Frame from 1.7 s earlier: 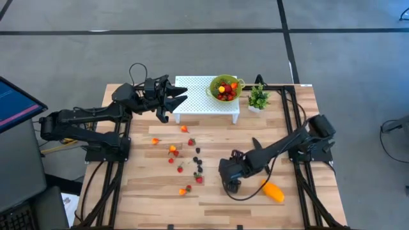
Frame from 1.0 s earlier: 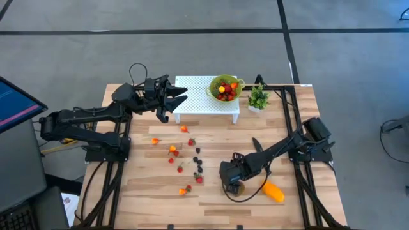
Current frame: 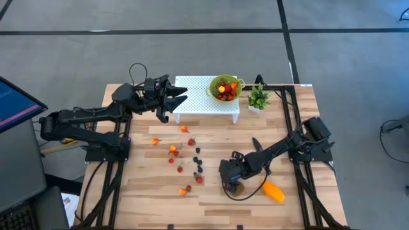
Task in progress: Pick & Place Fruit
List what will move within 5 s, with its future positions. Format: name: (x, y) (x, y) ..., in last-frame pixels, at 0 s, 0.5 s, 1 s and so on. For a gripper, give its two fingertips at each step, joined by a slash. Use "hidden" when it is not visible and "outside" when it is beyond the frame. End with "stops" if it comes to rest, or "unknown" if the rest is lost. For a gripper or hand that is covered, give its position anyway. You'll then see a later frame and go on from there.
blackberry: hidden hidden hidden hidden hidden hidden hidden hidden (220, 148) (222, 136) (225, 116)
robot's right gripper: (225, 177)/(227, 169) (224, 176)/(225, 171) (218, 176)/(219, 173) (220, 176)/(221, 172) (231, 184)/(233, 181) (235, 178)/(236, 175) (236, 178)/(237, 176) (235, 178)/(235, 178) (225, 163)/(225, 163) (221, 124)/(221, 124) (226, 96)/(226, 96)

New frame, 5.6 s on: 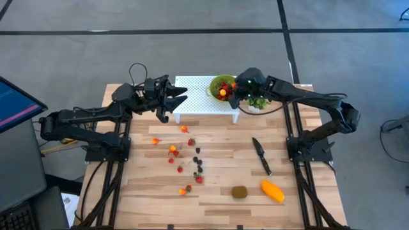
robot's left gripper: (188, 89)/(187, 96) (188, 89)/(187, 96) (188, 89)/(187, 96) (188, 89)/(187, 96) (188, 89)/(187, 96) (188, 89)/(187, 96) (188, 89)/(187, 96) (188, 89)/(187, 96) (188, 90)/(187, 96) (197, 119)/(194, 126) (206, 129)/(204, 136)
robot's right gripper: (230, 93)/(230, 93) (228, 91)/(229, 90) (213, 97)/(215, 92) (222, 157)/(218, 139) (211, 168)/(211, 151) (227, 151)/(227, 141) (252, 129)/(252, 128) (273, 124)/(273, 123) (287, 120)/(287, 119) stops

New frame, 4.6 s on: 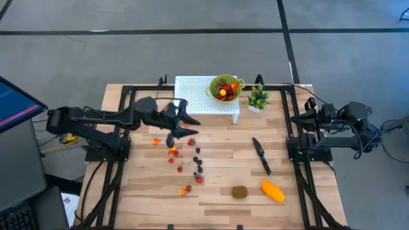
robot's left gripper: (201, 123)/(199, 131) (206, 129)/(205, 137) (208, 138)/(207, 145) (200, 139)/(199, 146) (197, 139)/(197, 146) (190, 134)/(190, 141) (162, 136)/(162, 143) (156, 138)/(157, 145) stops
robot's right gripper: (290, 120)/(289, 119) (290, 120)/(289, 119) (290, 120)/(289, 119) (290, 120)/(289, 119) (290, 119)/(290, 118) (295, 104)/(294, 103) (253, 121)/(253, 121) (236, 129)/(236, 129) stops

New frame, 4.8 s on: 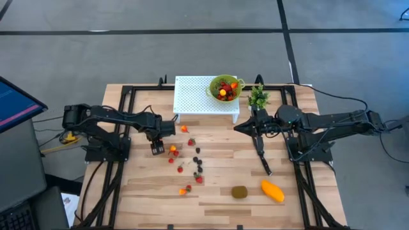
orange cherry: hidden hidden hidden hidden hidden (184, 137) (198, 137) (202, 135) (206, 132) stops
robot's left gripper: (156, 137)/(158, 144) (156, 136)/(158, 143) (154, 139)/(156, 145) (156, 139)/(157, 143) (159, 144)/(161, 148) (190, 135)/(190, 139) (203, 136)/(203, 141) (208, 131)/(208, 136) stops
robot's right gripper: (233, 129)/(233, 128) (233, 129)/(233, 129) (234, 130)/(234, 130) (234, 131)/(234, 131) (228, 139)/(228, 139) (215, 148)/(215, 148) (210, 139)/(210, 138) (209, 138)/(211, 130) (210, 134)/(211, 127) (207, 131)/(209, 125) (208, 128)/(208, 127)

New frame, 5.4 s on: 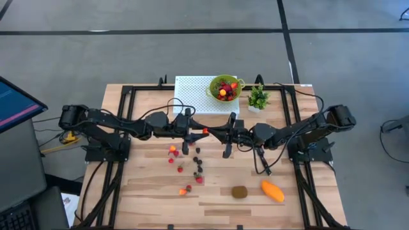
orange cherry: (206, 131) (212, 127) (223, 103) (232, 92) (235, 90) stops
robot's left gripper: (209, 129)/(209, 135) (209, 126)/(209, 139) (209, 126)/(209, 137) (209, 126)/(209, 137) (209, 126)/(209, 137) (209, 126)/(209, 137) (209, 129)/(209, 139) (194, 158)/(192, 167) (177, 161)/(176, 170) (173, 160)/(173, 168) (171, 159)/(172, 167)
robot's right gripper: (208, 128)/(208, 128) (212, 125)/(212, 125) (225, 98)/(225, 98) (233, 86)/(233, 86) (236, 86)/(236, 86) (237, 86)/(239, 84) (228, 92)/(231, 87) (224, 124)/(225, 119) stops

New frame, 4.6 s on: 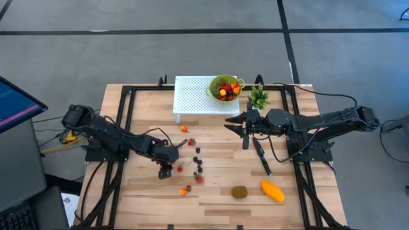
red cherry: hidden hidden hidden hidden hidden hidden hidden (207, 128) (219, 125) (225, 123) (225, 123)
robot's left gripper: (172, 160)/(172, 168) (171, 159)/(172, 168) (167, 158)/(168, 166) (166, 159)/(168, 166) (167, 162)/(167, 163) (176, 160)/(176, 160) (201, 131)/(201, 131) (211, 124)/(211, 124) (223, 121)/(223, 121) (229, 122)/(229, 122) (229, 122)/(229, 122)

